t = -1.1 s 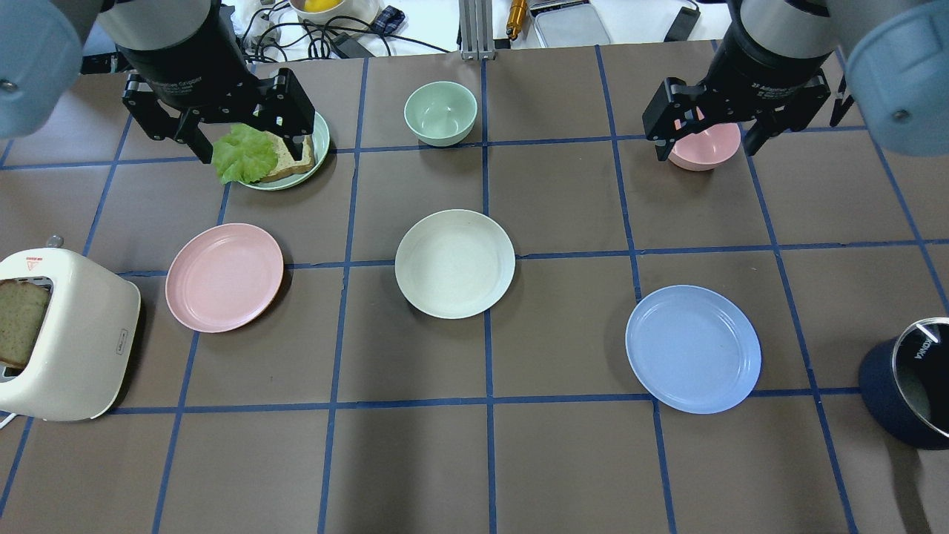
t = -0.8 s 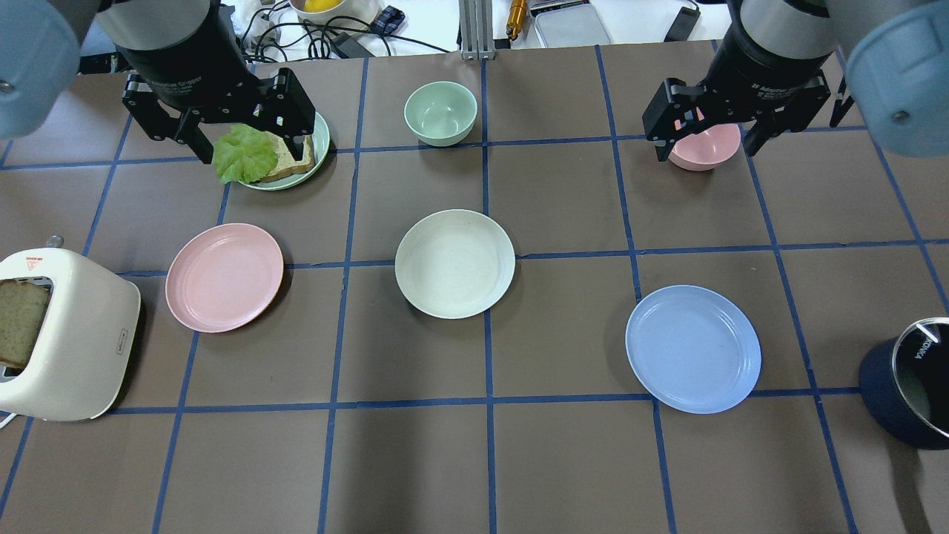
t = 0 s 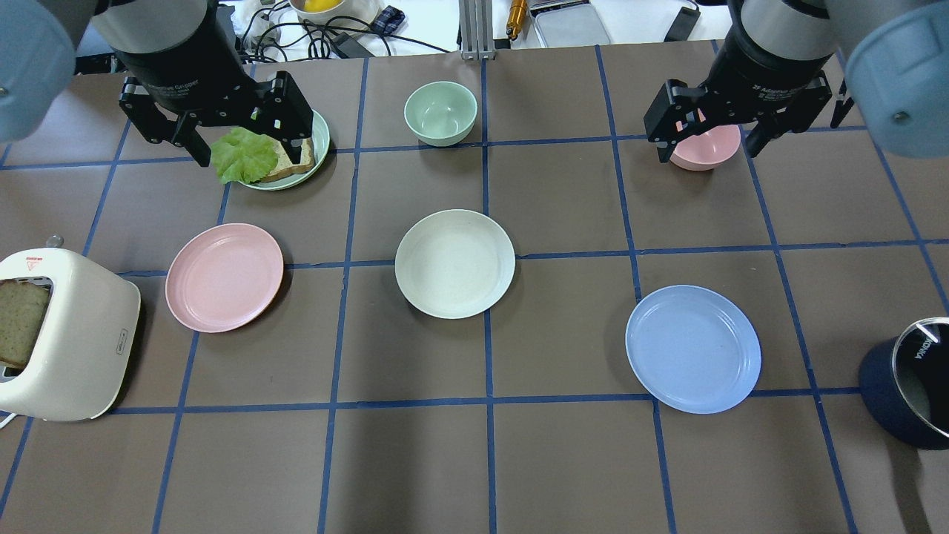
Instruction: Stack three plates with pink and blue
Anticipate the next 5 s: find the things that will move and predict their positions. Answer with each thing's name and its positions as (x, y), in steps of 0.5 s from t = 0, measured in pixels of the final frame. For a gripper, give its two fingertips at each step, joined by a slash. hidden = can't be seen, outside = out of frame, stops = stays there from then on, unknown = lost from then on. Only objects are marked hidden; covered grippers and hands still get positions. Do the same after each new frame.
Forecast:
pink plate: (224, 277) (224, 277) (224, 277) (224, 277) (224, 277) (224, 274) (229, 265) (276, 257) (339, 254) (401, 258) (454, 262)
blue plate: (692, 349) (692, 349) (692, 349) (692, 349) (692, 349) (692, 349) (692, 349) (691, 346) (695, 334) (711, 304) (716, 275)
robot's left gripper: (213, 161)/(295, 158) (234, 195)/(305, 193) (243, 229)/(301, 228) (257, 253)/(304, 254) (273, 269)/(302, 270) (282, 271)/(284, 271) (282, 257)/(284, 257) (329, 239)/(331, 239) (411, 232)/(413, 232) (499, 229)/(501, 228) (495, 244)/(516, 245)
robot's right gripper: (665, 155)/(745, 151) (666, 157)/(745, 150) (667, 160)/(745, 151) (719, 193)/(792, 196) (739, 281)/(802, 292) (726, 316)/(779, 324) (736, 331)/(772, 337) (739, 346)/(755, 349) (750, 338)/(753, 339) (779, 301)/(782, 301) (790, 271)/(793, 272)

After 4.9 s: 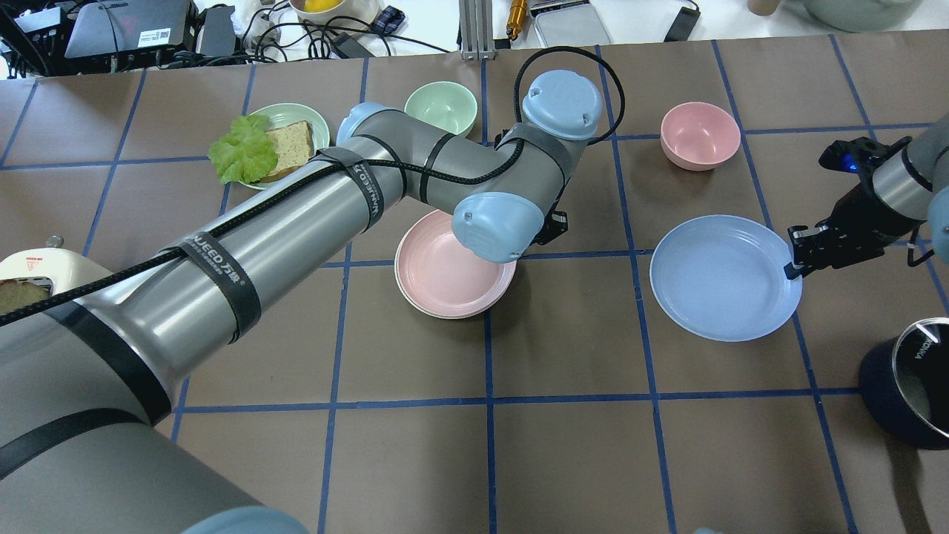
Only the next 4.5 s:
blue plate: (725, 277) (659, 262) (592, 247) (520, 239) (492, 249) (476, 255) (460, 258) stops
robot's left gripper: (499, 245)/(516, 246) (427, 200)/(485, 204) (342, 164)/(408, 161) (280, 179)/(353, 173) (263, 173)/(338, 167) (257, 164)/(332, 157) (250, 162)/(323, 154) stops
robot's right gripper: (789, 274)/(792, 274) (769, 246)/(772, 246) (686, 235)/(689, 235) (587, 240)/(590, 240) (548, 250)/(551, 250) (537, 252)/(543, 253) (518, 217)/(564, 226) (569, 152)/(630, 157) (645, 133)/(716, 129) (685, 127)/(768, 120)

